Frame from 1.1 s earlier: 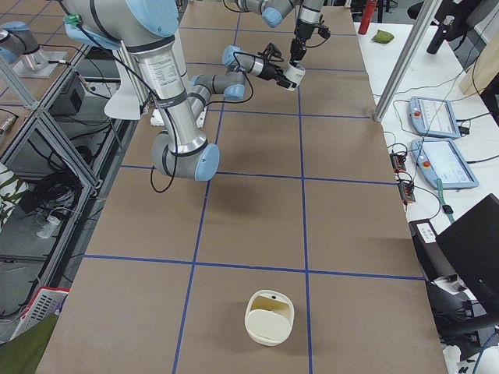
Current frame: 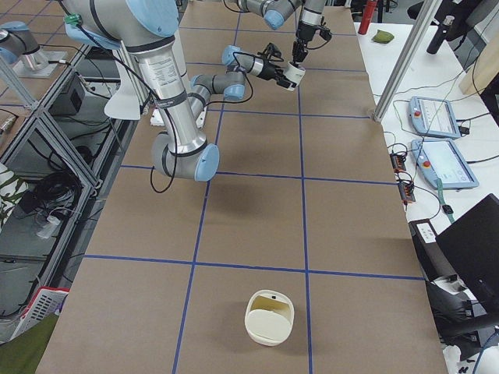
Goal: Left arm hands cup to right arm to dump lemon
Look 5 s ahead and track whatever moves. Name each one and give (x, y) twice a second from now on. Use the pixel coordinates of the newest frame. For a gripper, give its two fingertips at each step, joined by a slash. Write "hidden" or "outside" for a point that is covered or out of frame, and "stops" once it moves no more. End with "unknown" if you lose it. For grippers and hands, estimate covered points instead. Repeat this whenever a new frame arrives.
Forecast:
white cup: (294, 76) (294, 76) (294, 76) (297, 72) (305, 57) (313, 42) (312, 35) (306, 32) (299, 29) (287, 29) (281, 37)
robot's left gripper: (293, 70)/(294, 72) (293, 70)/(293, 71) (293, 70)/(294, 70) (294, 69)/(295, 70) (303, 59)/(303, 60) (314, 38)/(314, 38) (315, 29)/(315, 30) (310, 25)/(310, 25) (297, 23)/(297, 23) (286, 24)/(286, 24) (279, 36)/(279, 37)
robot's right gripper: (290, 77)/(296, 86) (290, 77)/(296, 86) (289, 74)/(296, 85) (289, 76)/(296, 86) (289, 76)/(295, 87) (291, 76)/(298, 87) (310, 89)/(318, 100) (325, 117)/(336, 130) (324, 147)/(337, 163) (317, 162)/(330, 180) (313, 165)/(325, 184)

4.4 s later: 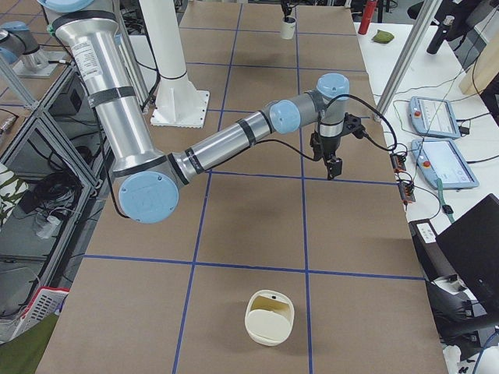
white cup: (288, 28) (281, 36) (275, 44) stops
robot's left gripper: (287, 24)/(287, 24) (279, 35)/(280, 35) (274, 38)/(274, 39) (271, 31)/(272, 37) (279, 12)/(279, 20) (282, 4)/(282, 12) outside/(280, 8) (282, 1)/(280, 9) (280, 1)/(278, 8) outside/(277, 1) outside/(277, 0)
robot's right gripper: (317, 161)/(330, 179) (313, 165)/(326, 183) (313, 166)/(325, 185) (311, 170)/(324, 189) (296, 200)/(309, 221) (264, 235)/(273, 260) (254, 244)/(260, 270) (258, 232)/(262, 259) (263, 226)/(266, 254) stops

